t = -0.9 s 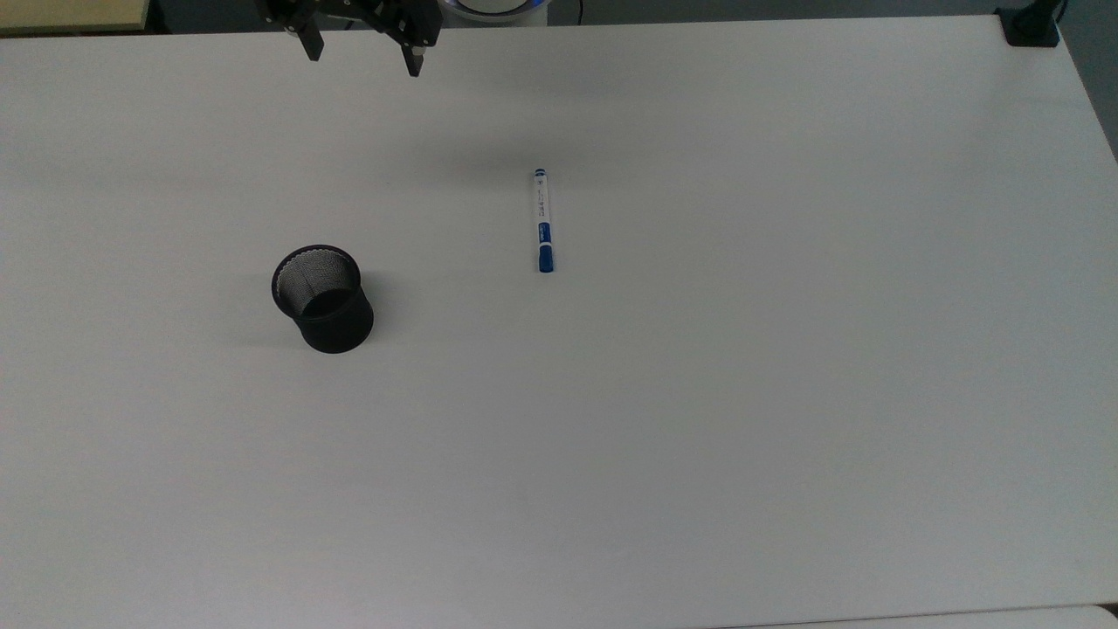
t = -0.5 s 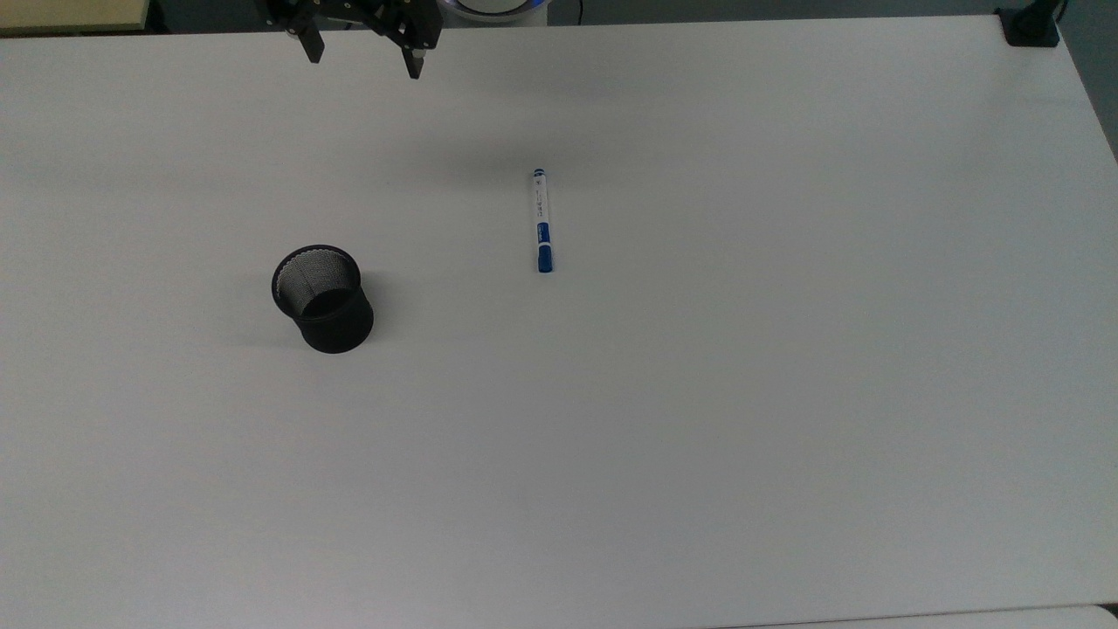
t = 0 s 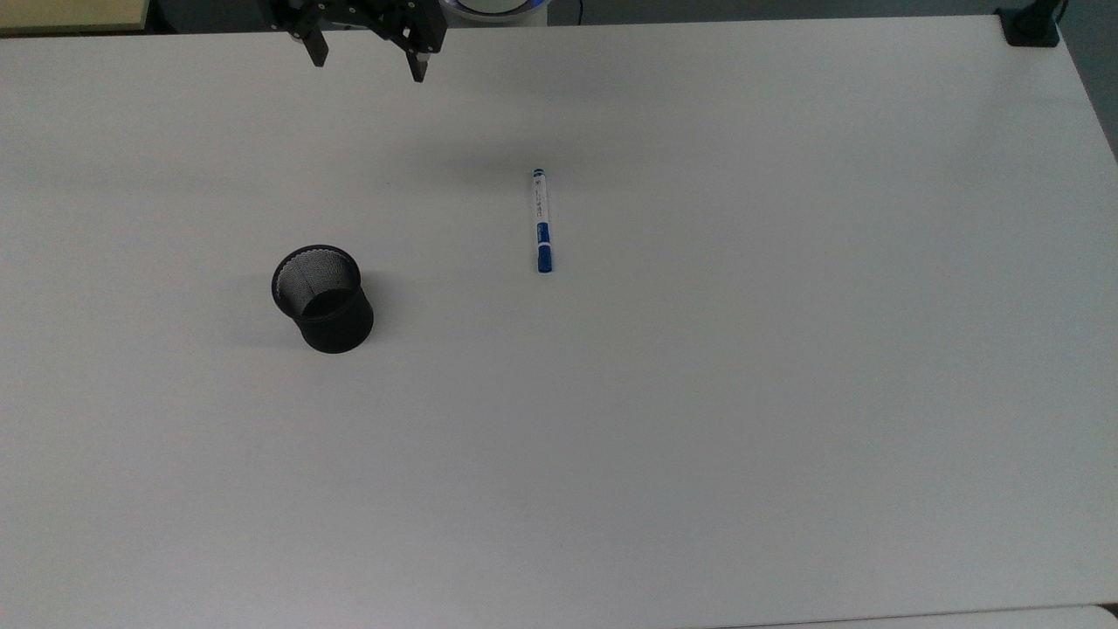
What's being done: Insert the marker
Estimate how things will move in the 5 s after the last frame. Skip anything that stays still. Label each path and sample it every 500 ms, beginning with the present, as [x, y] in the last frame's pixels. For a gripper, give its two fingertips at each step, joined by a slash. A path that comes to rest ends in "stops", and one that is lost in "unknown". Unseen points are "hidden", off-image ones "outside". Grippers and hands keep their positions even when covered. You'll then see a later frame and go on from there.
blue and white marker: [543, 220] [543, 220] [543, 220] [543, 220] hidden hidden hidden [538, 220] [462, 210] [337, 209] [245, 229]
gripper: [326, 60]/[416, 74] [334, 83]/[422, 97] [413, 168]/[496, 174] [467, 217]/[539, 218] [511, 254]/[565, 253] [532, 260]/[571, 258] [541, 262]/[559, 261] [543, 262]/[557, 261] [455, 247]/[472, 248] [311, 236]/[329, 240] [185, 238]/[204, 244]

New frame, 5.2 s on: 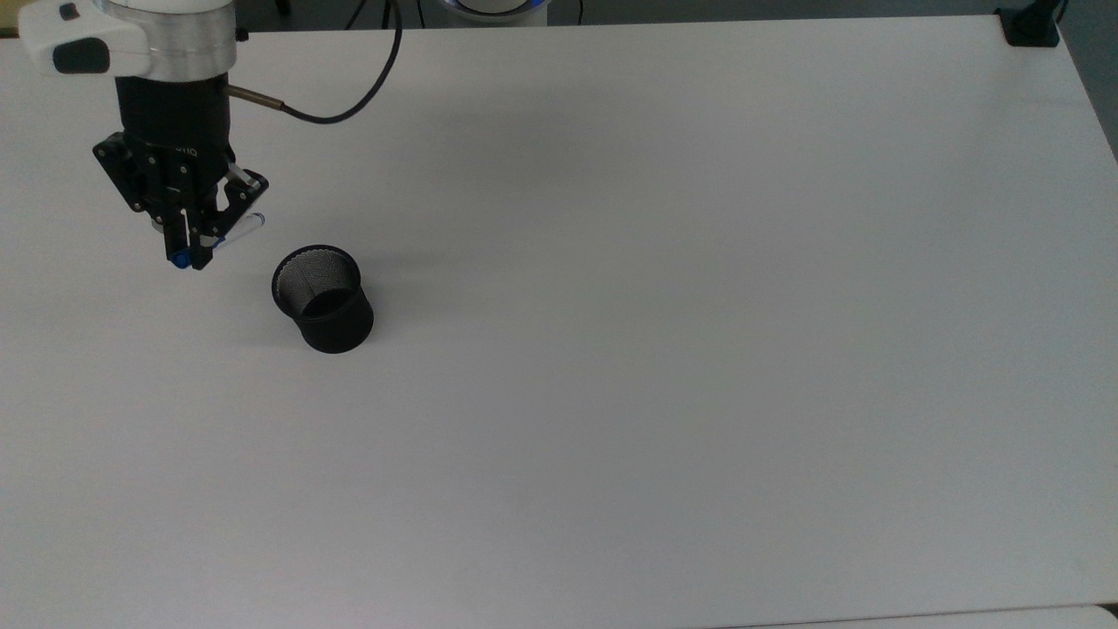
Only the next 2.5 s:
blue and white marker: [222, 239] [273, 260] [307, 290] [322, 301] stops
gripper: [181, 256]/[200, 262] [246, 289]/[265, 295] [266, 311]/[284, 318] [236, 293]/[313, 322] [288, 239]/[368, 273] [350, 166]/[436, 189]

